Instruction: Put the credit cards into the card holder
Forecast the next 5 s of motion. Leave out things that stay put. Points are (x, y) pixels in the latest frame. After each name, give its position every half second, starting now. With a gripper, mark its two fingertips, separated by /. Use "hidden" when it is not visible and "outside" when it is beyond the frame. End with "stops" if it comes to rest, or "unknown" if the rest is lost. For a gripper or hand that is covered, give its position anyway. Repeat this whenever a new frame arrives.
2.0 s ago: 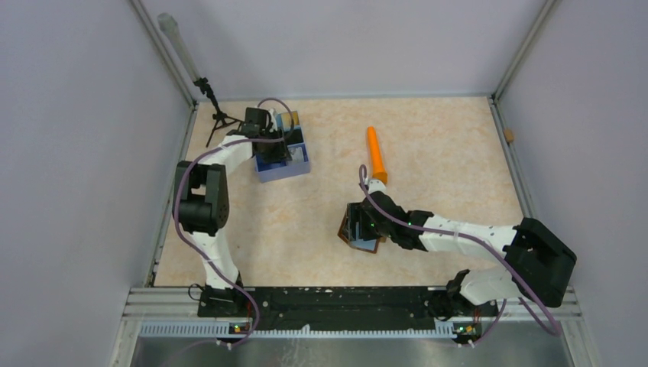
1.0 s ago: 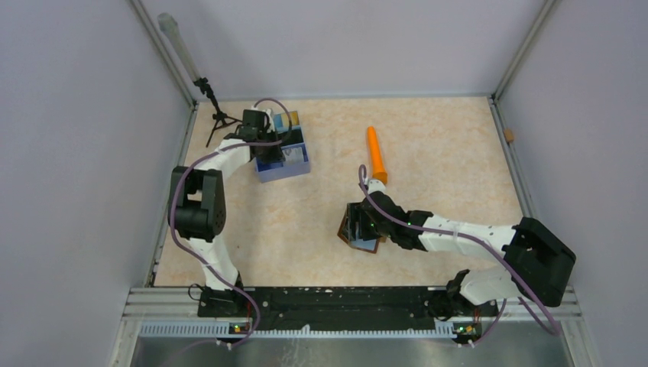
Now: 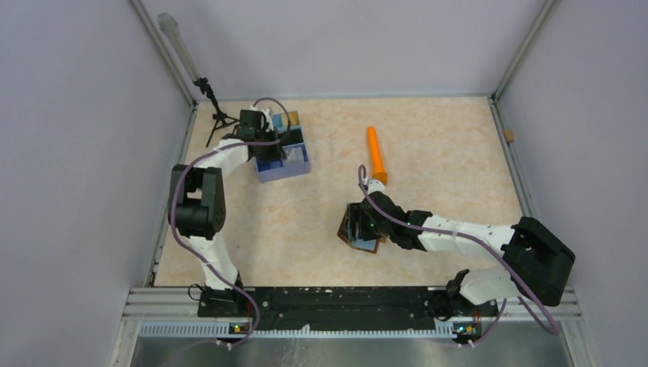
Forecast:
silver credit card: (294, 154) (291, 154) (286, 153) (282, 151) (287, 152) (291, 154) (293, 154) (292, 154) (287, 153) (280, 152) (275, 153)
robot's left gripper: (280, 158)/(284, 157) (282, 158)/(282, 158) (281, 154)/(281, 154) (276, 145)/(276, 145) (276, 152)/(279, 152) (271, 159)/(282, 156) (273, 160)/(283, 158) (278, 160)/(283, 159) (281, 154)/(281, 154) (275, 148)/(275, 148) (272, 154)/(272, 154)
robot's right gripper: (343, 231)/(360, 229) (343, 231)/(360, 229) (343, 232)/(360, 229) (341, 228)/(353, 225) (341, 229)/(353, 227) (340, 229)/(353, 227) (340, 229)/(352, 227) (340, 231)/(352, 229) (339, 231)/(352, 228) (335, 227)/(348, 225) (328, 219)/(343, 215)

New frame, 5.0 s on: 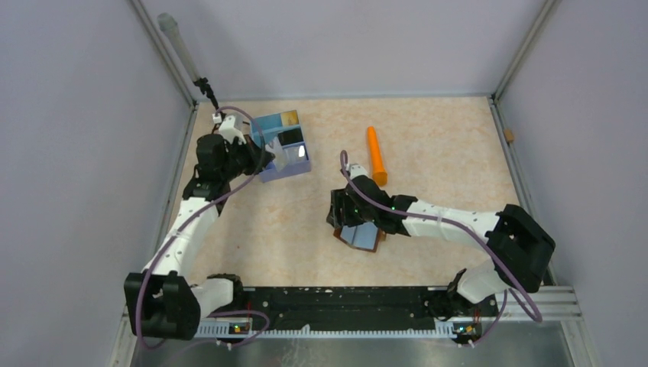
silver credit card: (275, 153) (302, 171) (336, 193) (356, 203) (391, 212) (401, 220) (401, 224) (397, 225) (389, 234) stops
robot's left gripper: (272, 155)/(272, 155) (298, 173)/(298, 173) (331, 194)/(331, 194) (346, 201)/(351, 205) (359, 210)/(386, 222) (351, 220)/(379, 230) (352, 227)/(379, 238) (351, 230)/(373, 238) (353, 234)/(354, 234) stops
robot's right gripper: (328, 219)/(343, 215) (340, 198)/(361, 193) (344, 208)/(354, 198) (355, 206)/(355, 206) (398, 217)/(398, 217) (404, 223)/(404, 223) (402, 225)/(402, 225) (396, 226)/(396, 226) (385, 239)/(385, 239) (386, 241)/(386, 241) (389, 228)/(389, 228)

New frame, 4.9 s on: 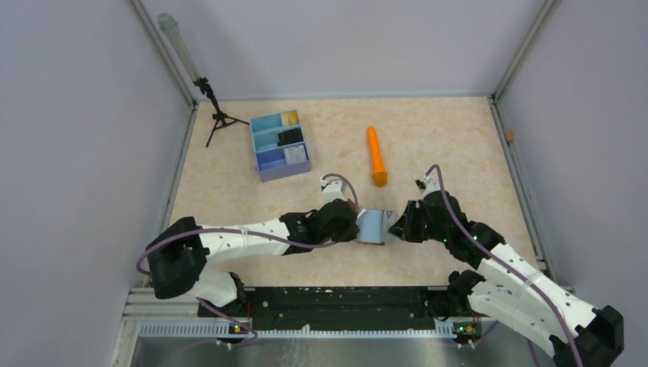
brown card holder with blue sleeves: (368, 225) (356, 238) (351, 242) stops
silver credit card: (390, 226) (387, 240) (382, 245) (370, 237) (369, 242) (372, 247) stops
robot's left gripper: (356, 228)/(357, 228) (348, 242)/(348, 242) (341, 245)/(342, 245) stops
robot's right gripper: (390, 230)/(390, 230) (386, 243)/(386, 243) (382, 248)/(382, 248) (373, 238)/(373, 238) (366, 246)/(366, 246) (370, 252)/(370, 252) stops

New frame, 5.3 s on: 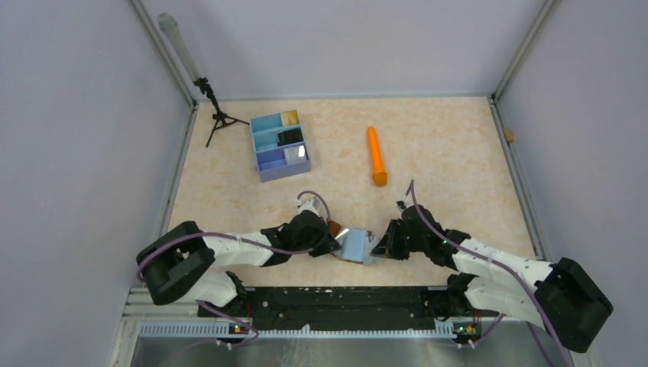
silver credit card: (372, 249) (368, 245) (364, 241) (355, 235) (348, 234) (345, 236) stops
robot's left gripper: (339, 247)/(340, 246) (340, 247)/(340, 247) (337, 247)/(347, 244) (329, 242)/(346, 240) (327, 240)/(341, 240) (323, 242)/(328, 241) (322, 245)/(323, 245) stops
robot's right gripper: (372, 252)/(372, 252) (368, 252)/(368, 252) (363, 246)/(363, 246) (356, 237)/(356, 237) (349, 237)/(349, 237) (346, 238)/(346, 238) stops

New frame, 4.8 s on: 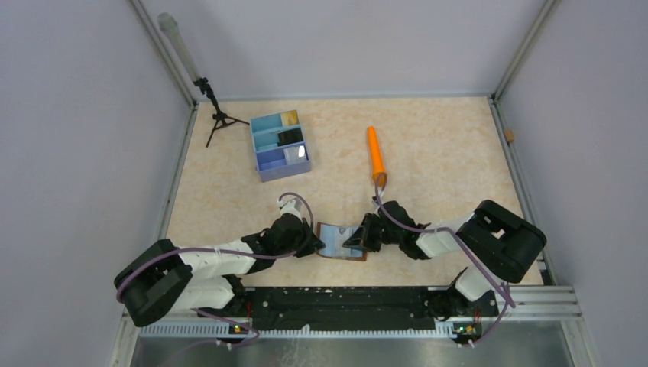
silver credit card: (344, 240) (341, 240) (337, 239) (334, 238) (333, 238) (332, 238) (330, 238) (327, 237) (325, 238) (322, 239) (320, 240)
robot's left gripper: (322, 245)/(323, 245) (322, 245)/(323, 245) (321, 245)/(324, 244) (322, 245)/(323, 244) (321, 245)/(326, 243) (323, 245)/(331, 243) (325, 246)/(332, 244) (327, 248)/(332, 247) (327, 247)/(332, 246) (307, 242)/(329, 238) (278, 200)/(304, 192)
robot's right gripper: (345, 244)/(345, 244) (343, 243)/(343, 243) (336, 243)/(336, 243) (338, 237)/(344, 239) (343, 236)/(348, 238) (338, 238)/(340, 238) (333, 241)/(335, 242) (327, 236)/(329, 237) (329, 237)/(332, 238) (345, 231)/(355, 232) (355, 216)/(371, 215)

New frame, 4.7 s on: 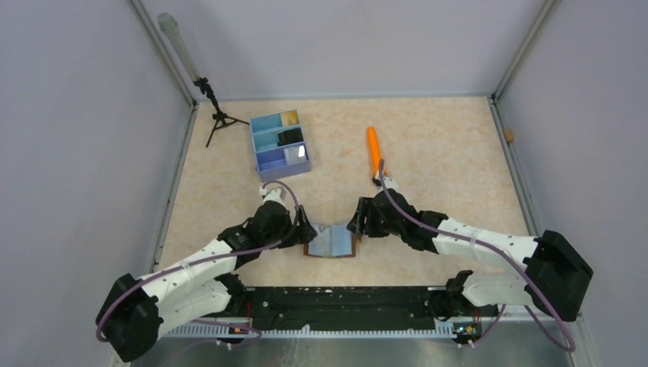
robot's left gripper: (290, 237)/(314, 232) (269, 166)/(296, 158) (272, 159)/(294, 154) (278, 163)/(295, 159) (281, 161)/(291, 159) (280, 158)/(285, 157) (282, 160)/(282, 160) (279, 154)/(283, 153) (279, 160)/(290, 157) (282, 157)/(288, 155) (286, 155)/(287, 155)
robot's right gripper: (348, 226)/(362, 226) (358, 213)/(373, 212) (359, 218)/(374, 217) (357, 218)/(372, 217) stops

